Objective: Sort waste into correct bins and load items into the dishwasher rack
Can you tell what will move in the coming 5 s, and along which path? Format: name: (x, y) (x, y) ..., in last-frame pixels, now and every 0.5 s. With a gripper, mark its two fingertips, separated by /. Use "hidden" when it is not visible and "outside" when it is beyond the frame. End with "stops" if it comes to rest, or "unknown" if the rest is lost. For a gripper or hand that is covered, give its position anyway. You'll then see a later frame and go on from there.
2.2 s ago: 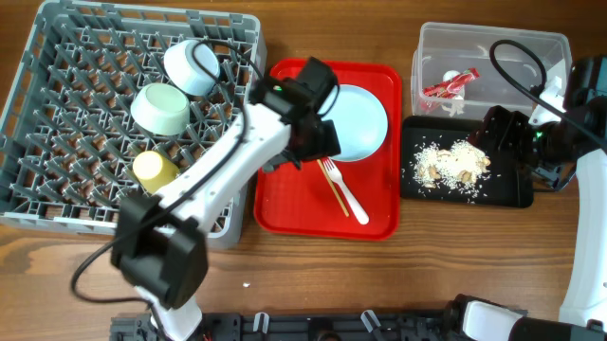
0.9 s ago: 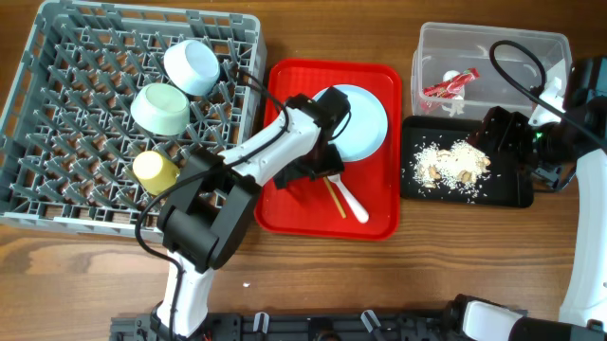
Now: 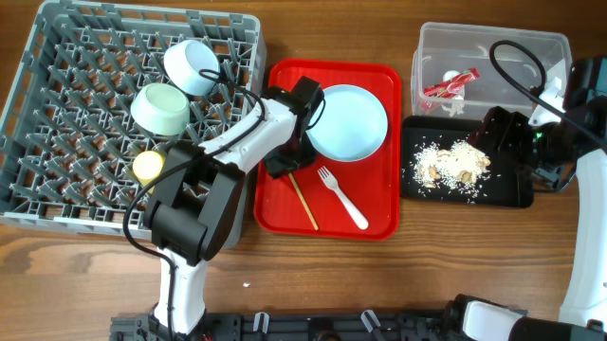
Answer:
wooden chopstick: (299, 191) (272, 169) (245, 146) (224, 129) (226, 134) (227, 139) (228, 141) (228, 141) (228, 141) (228, 141) hidden
white plastic fork: (343, 197) (343, 197) (343, 197) (343, 197) (343, 197) (343, 197) (343, 197) (343, 197) (343, 197) (334, 191) (300, 150)
robot's left gripper: (280, 176)/(300, 169) (290, 171)/(290, 171) (284, 117)/(285, 117) (223, 92)/(223, 92) (218, 98)/(244, 103) (302, 152)/(344, 147) (323, 194)/(359, 186) (328, 198)/(350, 191) (335, 195)/(343, 193) (338, 194)/(340, 193) (299, 140)/(299, 140)

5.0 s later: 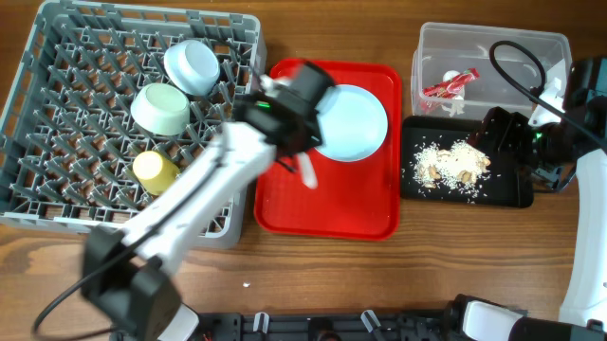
white plastic fork: (300, 150) (227, 112) (233, 100) (234, 98) (234, 98) (234, 98) (234, 98) (234, 98) (234, 98) hidden hidden
light blue plate: (345, 122) (345, 122) (345, 122) (345, 122) (345, 122) (330, 121) (304, 109) (284, 75) (254, 73) (232, 82) (227, 89)
robot's left gripper: (299, 140)/(299, 140) (225, 101)/(226, 101) (217, 106)/(245, 109) (291, 107)/(327, 118) (351, 140)/(375, 167) (349, 155)/(353, 159) (336, 148)/(336, 148) (333, 102)/(333, 102) (278, 69)/(278, 69) (250, 71)/(250, 71) (256, 64)/(256, 64)

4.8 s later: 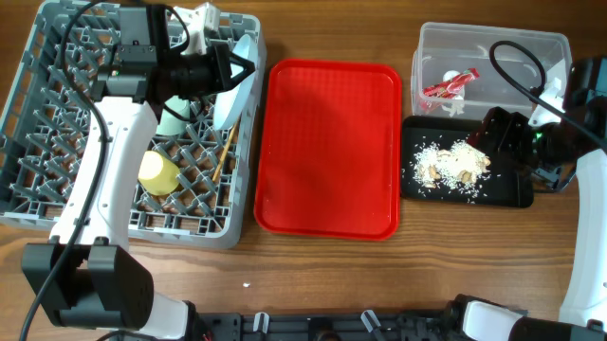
light blue plate: (234, 82) (217, 99) (209, 107) stops
robot's left gripper: (253, 68)/(253, 68) (249, 72)/(249, 72) (230, 66)/(249, 62) (250, 108)/(299, 111) (214, 137)/(264, 131) (185, 184)/(236, 184) (178, 198)/(230, 198) stops
robot's right gripper: (469, 140)/(515, 165) (469, 140)/(515, 165) (470, 139)/(516, 164) (426, 109)/(474, 116) (436, 130)/(487, 136) (457, 180)/(514, 186) (457, 180)/(514, 186) (450, 172)/(508, 168) (433, 169)/(485, 163) (425, 175)/(475, 171) (425, 175)/(475, 171)

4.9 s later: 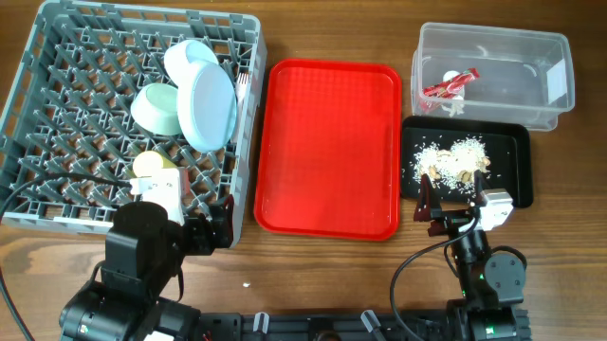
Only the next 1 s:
robot's left gripper: (178, 199)/(230, 198) (171, 192)/(218, 187) (168, 180)/(215, 180)

